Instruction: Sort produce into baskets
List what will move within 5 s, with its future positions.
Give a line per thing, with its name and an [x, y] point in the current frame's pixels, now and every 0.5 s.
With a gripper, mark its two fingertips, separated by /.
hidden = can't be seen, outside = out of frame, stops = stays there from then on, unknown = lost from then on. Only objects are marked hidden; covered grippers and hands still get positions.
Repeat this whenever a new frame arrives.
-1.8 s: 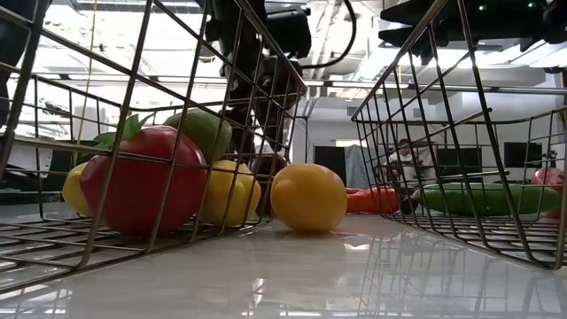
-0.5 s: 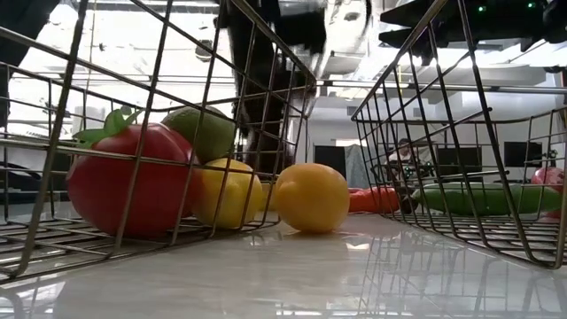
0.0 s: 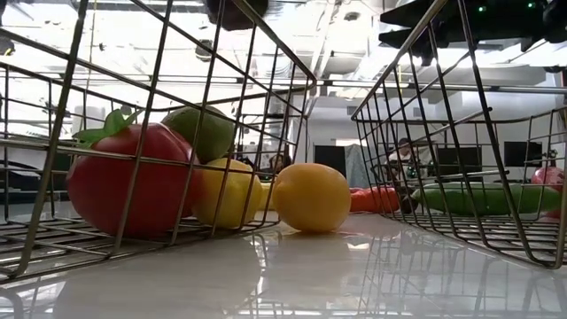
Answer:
dark red apple: [236, 4] [120, 81] [173, 160] [184, 175] stops
red tomato with leaves: [134, 180] [134, 180] [92, 170] [82, 173] stops
light green fruit: [198, 136] [198, 136] [163, 187] [153, 195] stops
brown potato: hidden hidden hidden hidden hidden hidden [344, 185] [352, 184] stops
robot's left gripper: [241, 18]/outside [149, 71]/[111, 21] [213, 76]/[202, 68] [230, 34]/[230, 35] outside [183, 10]/outside [179, 9]/outside [179, 10]/outside [179, 9]/outside [179, 9]/outside [176, 18]/outside
robot's right gripper: [379, 18]/[378, 38] [379, 18]/[378, 39] [378, 30]/[378, 49] [343, 108]/[349, 120] [276, 147]/[284, 152] [286, 188]/[292, 185] [290, 158]/[296, 158] [305, 190]/[310, 188] [307, 194]/[312, 191] [305, 192]/[309, 189] [259, 94]/[262, 98]

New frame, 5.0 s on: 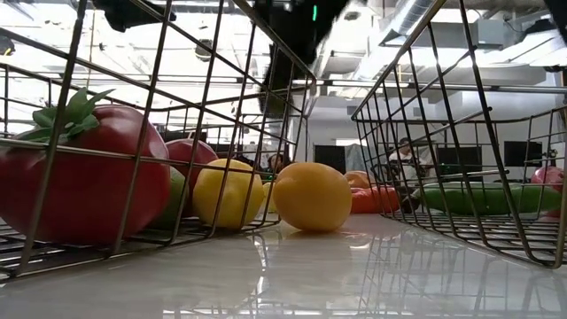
dark green lime: [277, 99] [212, 28] [191, 142] [188, 145] stops
robot's left gripper: [176, 18]/outside [169, 8]/outside [171, 10]/outside [170, 12]/outside [170, 13]/outside [169, 15]/outside stops
robot's right gripper: [259, 94]/[262, 98] outside [253, 75]/[254, 84] [279, 173]/[275, 173] [291, 206]/[282, 197] [294, 167]/[282, 162] [311, 186]/[295, 179] [313, 193]/[299, 185] [298, 185]/[293, 181] [310, 174]/[299, 167] [320, 200]/[309, 191]

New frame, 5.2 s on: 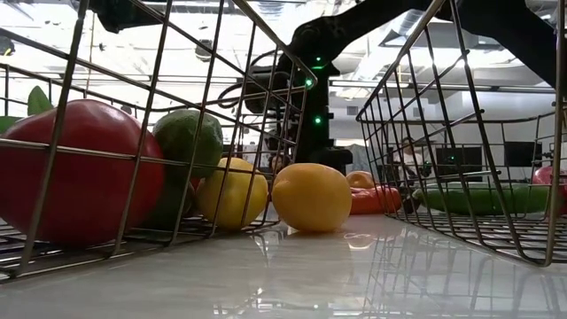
yellow corn cob: hidden [320, 148] [325, 52] [395, 88] [482, 158] [545, 201] [556, 202] [558, 202] [560, 203] stops
red chili pepper: [344, 197] [344, 197] [344, 197] [344, 197] [344, 197] [344, 197] [344, 197] [345, 197] [348, 198] [353, 197] [359, 197]
brown potato: [359, 184] [370, 185] [358, 186] [353, 186] [348, 187] [347, 187] [349, 187] [349, 187] [348, 187] hidden [347, 188]
orange carrot: [368, 201] [368, 201] [368, 201] [368, 201] [368, 201] [368, 201] [368, 201] [370, 199] [376, 193] [378, 197] [383, 203]
robot's left gripper: [168, 19]/[169, 0] [168, 21]/[168, 3] [167, 26]/[167, 7] [166, 27]/[168, 6] [165, 31]/[166, 10] stops
robot's right gripper: [319, 198]/[310, 191] [324, 146]/[317, 141] [321, 50]/[319, 59] outside [427, 25]/[418, 38] [415, 77]/[414, 82] [338, 122]/[336, 122] [330, 174]/[319, 171] [325, 186]/[311, 182] [348, 208]/[338, 204] [346, 202]/[346, 202]

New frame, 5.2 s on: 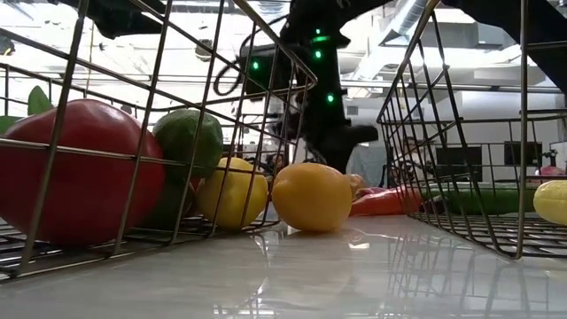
red chili pepper: [361, 197] [361, 197] [372, 197] [377, 189] [346, 164] hidden hidden hidden hidden hidden [306, 163]
robot's right gripper: [338, 186]/[338, 185] [358, 195]/[350, 193] [362, 201]/[360, 200] [355, 183]/[355, 183] [332, 125]/[332, 125] [346, 42]/[346, 42] [335, 69]/[334, 70] [315, 144]/[316, 143] [315, 178]/[316, 177] [327, 194]/[326, 192] [332, 181]/[331, 179]

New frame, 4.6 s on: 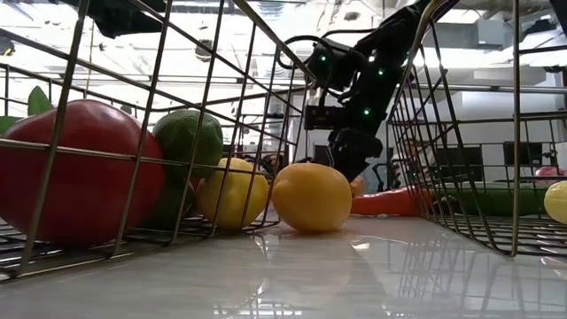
red chili pepper: hidden [306, 163] [367, 85] [456, 93] [521, 192] [505, 204] stops
brown potato: [346, 189] [346, 189] [346, 189] [346, 189] [346, 189] [346, 189] [347, 189] [351, 188] [355, 165] [389, 109] [437, 105]
robot's left gripper: [166, 27]/[168, 11] [166, 27]/[167, 11] [165, 30]/[168, 13] [165, 31]/[168, 13] [165, 30]/[168, 14] [165, 30]/[168, 14] [165, 29]/[168, 13] [165, 29]/[167, 16] [163, 37]/[165, 22] stops
robot's right gripper: [328, 198]/[328, 196] [332, 157]/[331, 156] [385, 66]/[380, 72] [501, 66]/[494, 77] [473, 90]/[473, 96] [397, 101]/[406, 104] [348, 159]/[351, 156] [344, 191]/[343, 184] [348, 177]/[347, 171] [364, 81]/[362, 92] [455, 72]/[448, 87]

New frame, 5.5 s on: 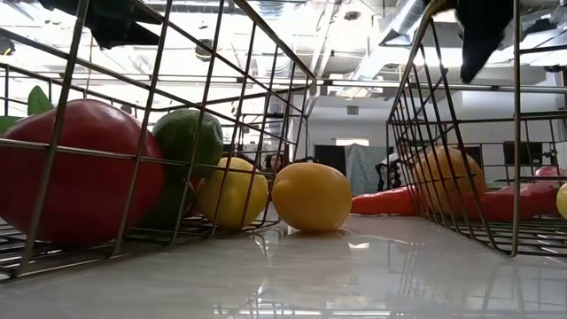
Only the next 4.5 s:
brown potato: [448, 180] [453, 183] [455, 183] [455, 183] [456, 184] [457, 185] [458, 187] [459, 189] [467, 191] [469, 191]
red bell pepper: [551, 188] [551, 188] [553, 188] [561, 186] [537, 169] [432, 98] [433, 116] [461, 155] [537, 174] [549, 175]
robot's right gripper: [463, 80]/[466, 84] [520, 151]/[543, 145] [544, 178]/[564, 165] outside [537, 178]/[542, 170] [420, 96]/[431, 102] [428, 21]/[432, 45] [450, 63]/[453, 81] [455, 112]/[466, 106] [453, 174]/[463, 179]

